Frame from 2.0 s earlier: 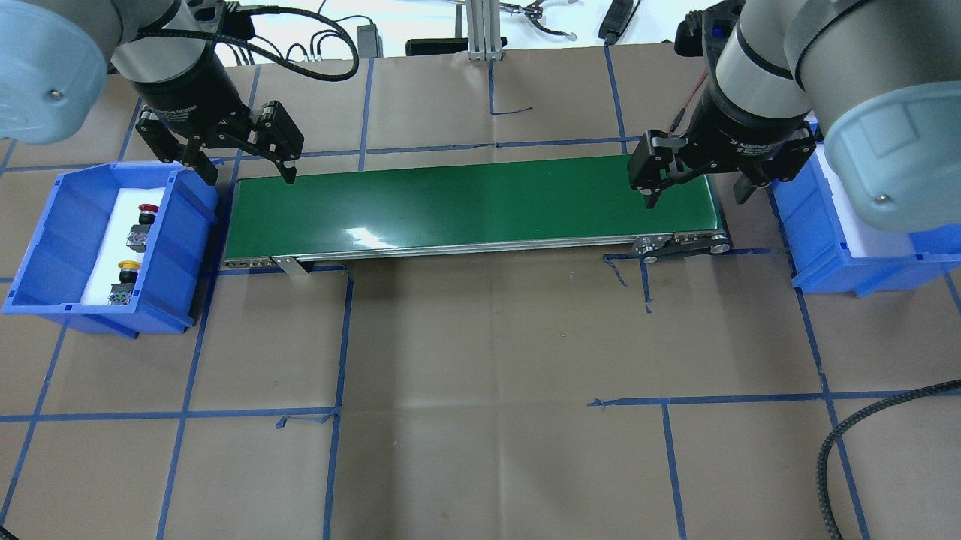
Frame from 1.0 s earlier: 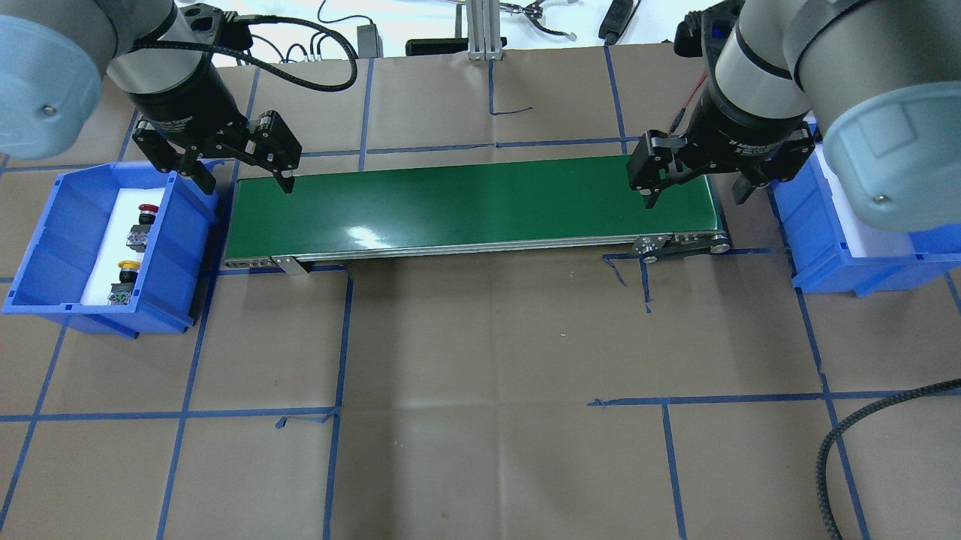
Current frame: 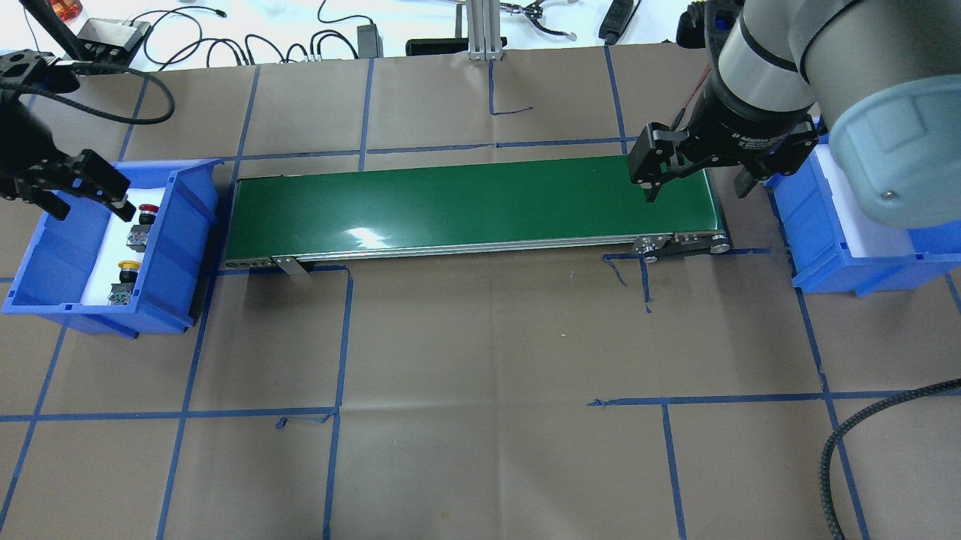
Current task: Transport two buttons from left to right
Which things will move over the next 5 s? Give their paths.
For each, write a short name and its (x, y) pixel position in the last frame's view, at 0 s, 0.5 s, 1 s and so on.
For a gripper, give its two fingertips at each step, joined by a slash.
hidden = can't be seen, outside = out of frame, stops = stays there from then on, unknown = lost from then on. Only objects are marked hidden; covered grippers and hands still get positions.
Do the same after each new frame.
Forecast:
yellow-capped push button: (125, 282) (125, 282) (125, 282) (125, 282) (124, 282) (122, 282) (120, 282) (93, 261) (44, 221) (84, 190) (195, 174)
robot's left gripper: (71, 213)/(133, 214) (8, 243)/(67, 244) (28, 255)/(86, 254) (69, 273)/(122, 272) (93, 284)/(143, 284) (101, 292)/(151, 292) (111, 291)/(140, 291) (96, 273)/(120, 273) (33, 226)/(59, 225) (65, 186)/(92, 188) (185, 160)/(212, 162)

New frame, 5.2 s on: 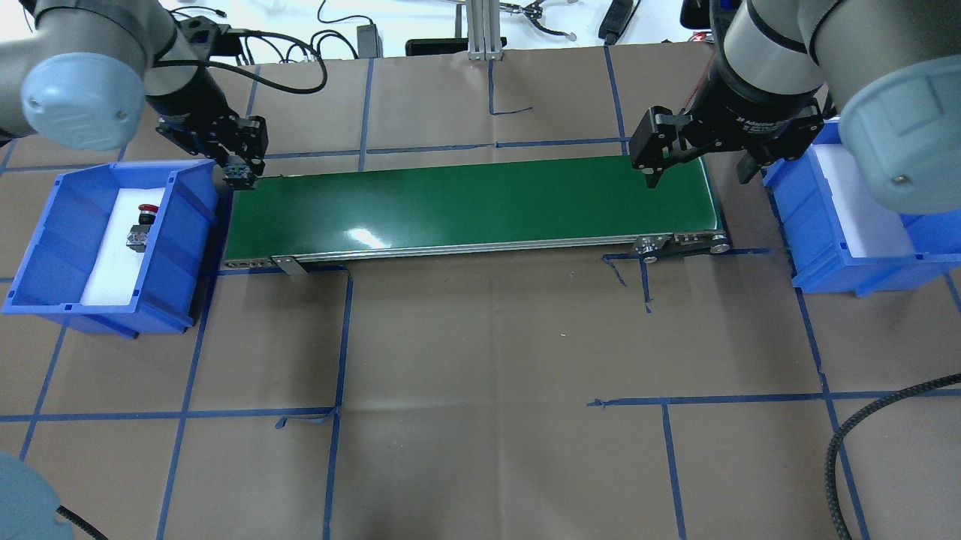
yellow-capped push button: (240, 168) (288, 188) (299, 202) (312, 202) (327, 202) (341, 201) (355, 200) (368, 198) (382, 197) (397, 197) (411, 196)
robot's left gripper: (232, 168)/(258, 170) (282, 194)/(306, 194) (292, 209)/(316, 209) (272, 192)/(322, 192) (226, 169)/(287, 169) (196, 162)/(260, 161) (111, 174)/(173, 177) (45, 196)/(102, 201) (53, 202)/(109, 205) (80, 214)/(132, 214) (105, 226)/(154, 226)

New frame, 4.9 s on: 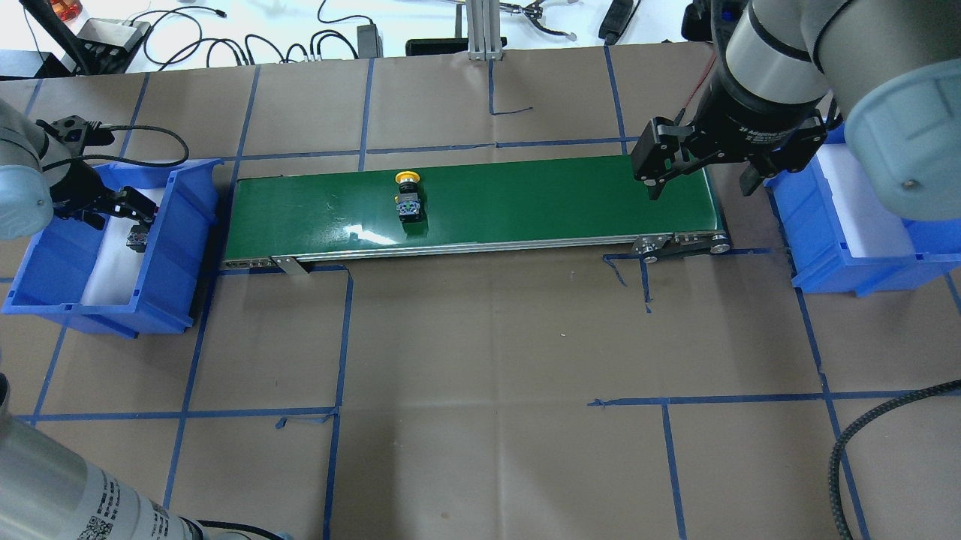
yellow-capped push button: (408, 197) (422, 195) (436, 194) (449, 193) (463, 193) (477, 192) (491, 191) (505, 190) (517, 189) (531, 188) (545, 187)
red-capped push button: (143, 226) (141, 226) (138, 226) (124, 217) (96, 197) (68, 176) (126, 161) (216, 159) (257, 182) (273, 198) (279, 206)
robot's left gripper: (102, 224)/(152, 224) (112, 230)/(160, 229) (117, 229)/(160, 228) (127, 223)/(148, 223) (96, 202)/(119, 203) (42, 173)/(67, 173) (110, 153)/(135, 154) (216, 156)/(242, 155) (255, 183)/(278, 183) (268, 196)/(289, 198) (272, 205)/(293, 207)

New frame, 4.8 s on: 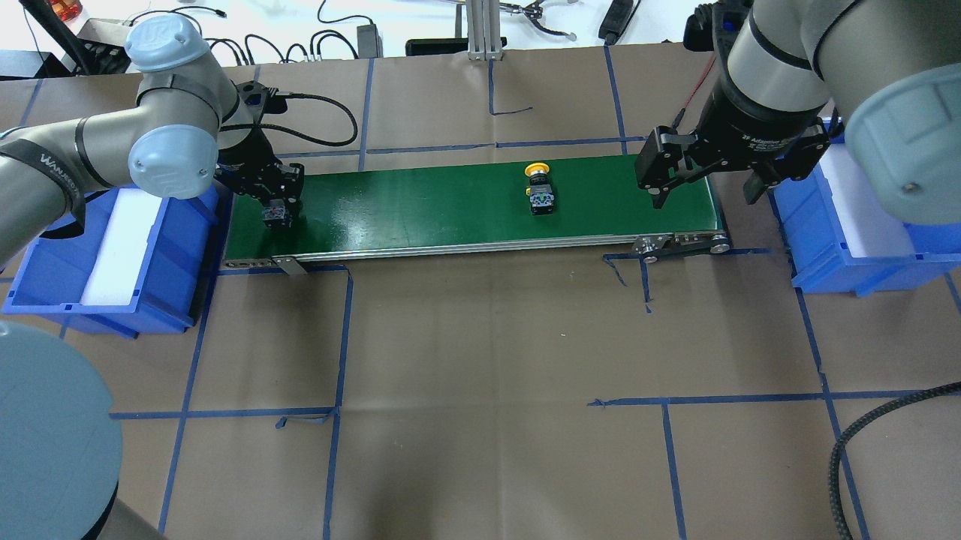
yellow-capped push button: (539, 187) (552, 187) (565, 186) (578, 186) (591, 185) (604, 185) (617, 181) (683, 152) (832, 139) (900, 172) (889, 220)
red-capped push button: (278, 206) (281, 205) (295, 204) (308, 203) (322, 202) (334, 201) (347, 201) (360, 200) (373, 199) (386, 199) (400, 198)
robot's left gripper: (271, 204)/(293, 205) (261, 196)/(295, 197) (225, 163)/(281, 165) (198, 160)/(265, 159) (216, 179)/(287, 176) stops
robot's right gripper: (659, 201)/(743, 197) (652, 192)/(732, 188) (624, 165)/(693, 162) (601, 151)/(661, 149) (594, 162)/(651, 160) (590, 181)/(644, 178) (595, 192)/(636, 190) (652, 157)/(679, 156) (830, 130)/(863, 127) (897, 176)/(928, 172) (869, 227)/(896, 224)

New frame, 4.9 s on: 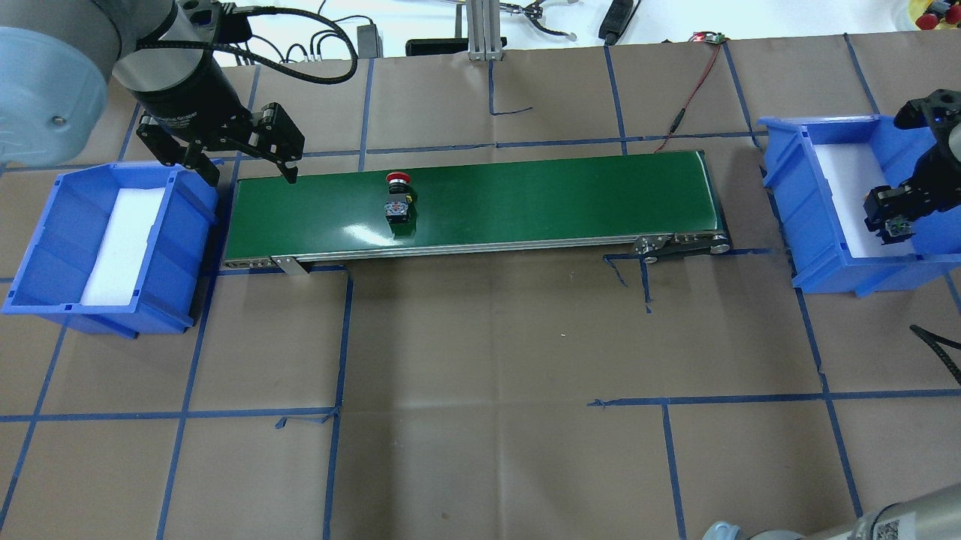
yellow-capped push button: (892, 219) (876, 224) (865, 228) stops
red-capped push button: (398, 198) (411, 197) (425, 196) (439, 195) (452, 194) (466, 193) (481, 192) (495, 192) (510, 191) (524, 189) (539, 188)
robot's right gripper: (875, 222)/(903, 218) (853, 236)/(878, 233) (847, 227)/(891, 222) (872, 186)/(935, 180) (821, 117)/(891, 112) (610, 124)/(677, 123) (524, 145)/(585, 149) (587, 130)/(648, 131) (623, 124)/(686, 123) stops

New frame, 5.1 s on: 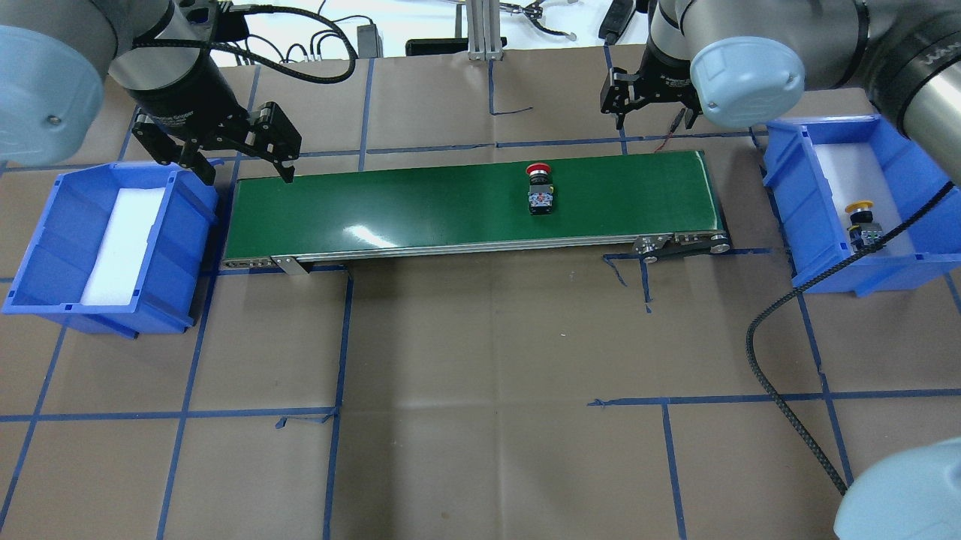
red-capped push button: (541, 187) (554, 187) (568, 186) (582, 185) (595, 185) (609, 185) (625, 183) (681, 150) (776, 101) (882, 119) (879, 144)
robot's right gripper: (623, 123)/(687, 123) (622, 127)/(685, 127) (612, 132)/(675, 132) (596, 145)/(654, 149) (573, 172)/(629, 175) (582, 189)/(637, 191) (603, 195)/(647, 196) (641, 163)/(665, 162) (782, 102)/(810, 100) (910, 126)/(937, 122) (870, 150)/(893, 148)

